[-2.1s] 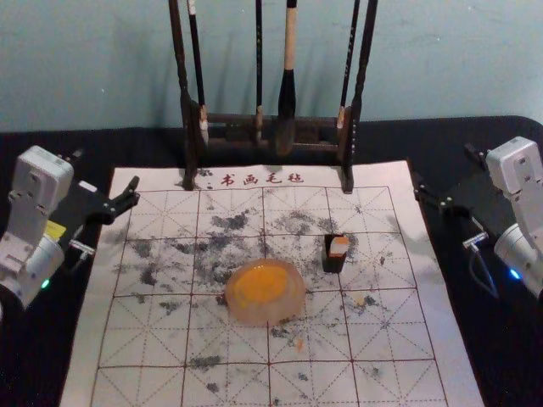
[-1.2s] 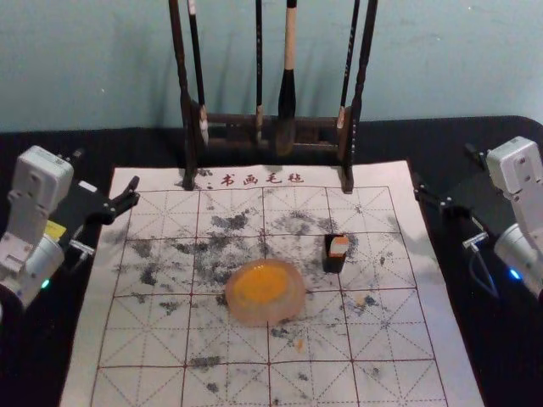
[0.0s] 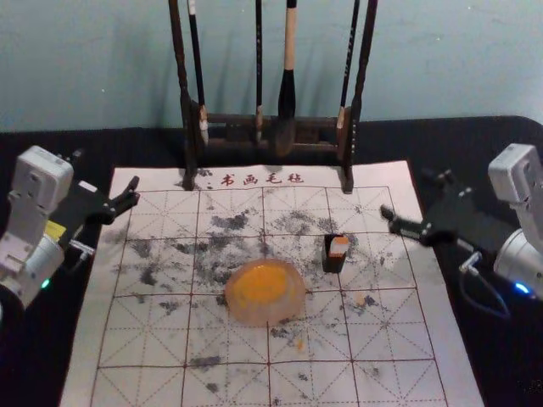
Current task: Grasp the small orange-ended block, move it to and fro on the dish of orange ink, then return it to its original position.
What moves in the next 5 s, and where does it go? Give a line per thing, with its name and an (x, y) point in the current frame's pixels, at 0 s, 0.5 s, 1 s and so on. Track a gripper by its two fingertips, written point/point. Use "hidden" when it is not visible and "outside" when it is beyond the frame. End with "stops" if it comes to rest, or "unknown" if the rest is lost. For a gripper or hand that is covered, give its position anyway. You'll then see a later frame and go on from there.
small orange-ended block: (336, 252) (336, 252) (336, 252) (336, 252) (336, 252) (336, 252) (336, 251) (338, 249) (338, 246) (338, 231) (331, 216)
robot's right gripper: (385, 203)/(425, 168) (358, 259)/(378, 211) (344, 266)/(356, 215) (333, 261)/(343, 210) (326, 262)/(335, 211) (326, 262)/(335, 211) (326, 252)/(332, 219) (331, 240)/(333, 231) (332, 236)/(333, 229) (332, 222)/(334, 214) (328, 202)/(329, 194)

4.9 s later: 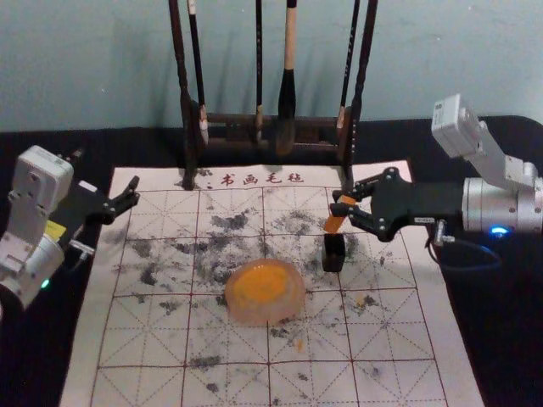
small orange-ended block: (339, 215) (300, 220) (274, 245) (268, 257) (267, 259) (269, 262) (274, 265) (279, 271) (277, 282) (267, 285) (255, 278)
robot's right gripper: (332, 204)/(334, 196) (292, 209)/(293, 201) (261, 236)/(261, 228) (258, 247)/(258, 239) (257, 250)/(257, 242) (258, 252)/(258, 244) (265, 254)/(264, 245) (271, 262)/(270, 254) (267, 273)/(266, 264) (258, 281)/(257, 273) (244, 269)/(243, 261)

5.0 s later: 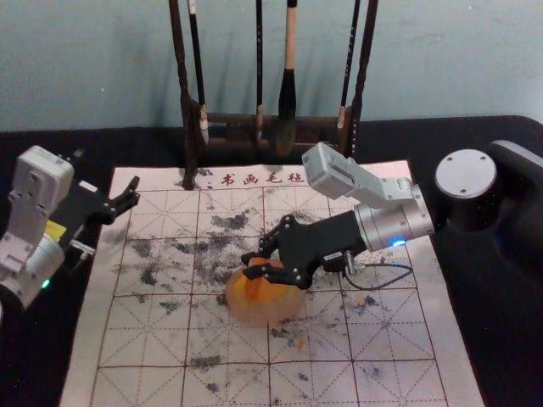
small orange-ended block: (255, 278) (254, 266) (264, 261) (274, 264) (279, 270) (277, 281) (267, 282) (257, 280) (253, 274) (257, 268) (263, 268)
robot's right gripper: (244, 269)/(243, 261) (243, 257)/(243, 249) (253, 252)/(253, 244) (263, 253)/(263, 245) (269, 261)/(269, 252) (266, 271)/(265, 262) (258, 277)/(257, 268) (245, 271)/(244, 263) (242, 267)/(241, 259) (246, 259)/(245, 251) (255, 256)/(254, 247)

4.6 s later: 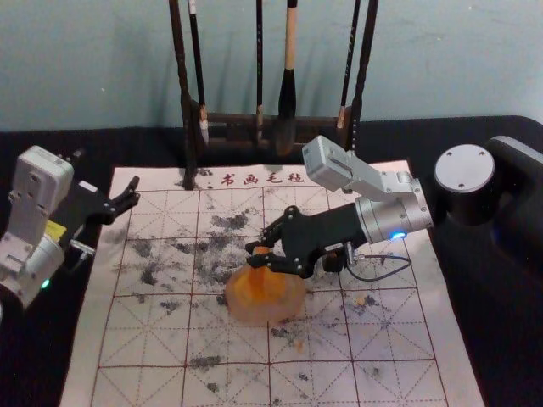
small orange-ended block: (258, 267) (264, 268) (271, 269) (277, 270) (269, 274) (261, 277) (254, 277) (253, 269) (257, 265) (264, 263) (268, 260)
robot's right gripper: (248, 258)/(247, 249) (257, 255)/(256, 247) (264, 256)/(264, 248) (268, 262)/(267, 253) (264, 272)/(263, 264) (251, 274)/(250, 266) (242, 269)/(242, 261) (241, 259)/(240, 251) (246, 256)/(246, 247) (254, 254)/(254, 245) (258, 253)/(258, 245)

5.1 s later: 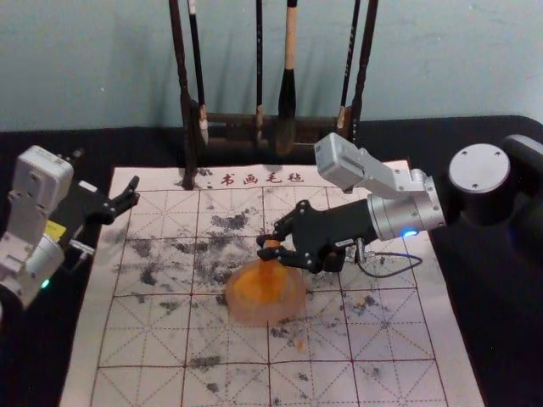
small orange-ended block: (269, 259) (274, 244) (293, 237) (321, 237) (349, 237) (345, 234) (341, 232) (339, 233) (338, 234) (337, 239) (335, 245)
robot's right gripper: (259, 251)/(258, 243) (260, 238)/(260, 229) (287, 220)/(287, 211) (323, 221)/(324, 213) (340, 229)/(341, 220) (337, 223)/(338, 214) (333, 223)/(333, 215) (330, 224)/(330, 216) (330, 225)/(330, 217) (327, 236)/(328, 228) (326, 238)/(327, 230)

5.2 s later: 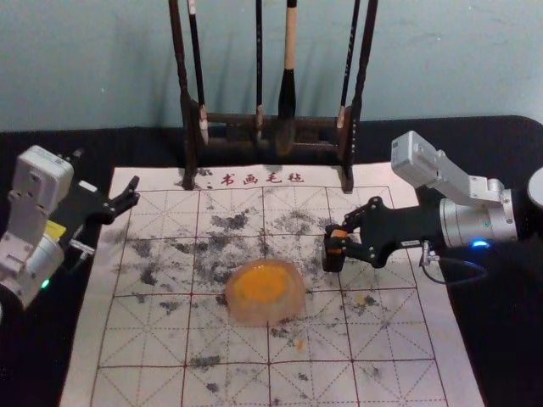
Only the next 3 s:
robot's right gripper: (326, 238)/(327, 231) (325, 240)/(326, 228) (322, 253)/(326, 217) (318, 211)/(336, 163) (361, 193)/(401, 158) (368, 205)/(412, 176) (367, 205)/(411, 175)

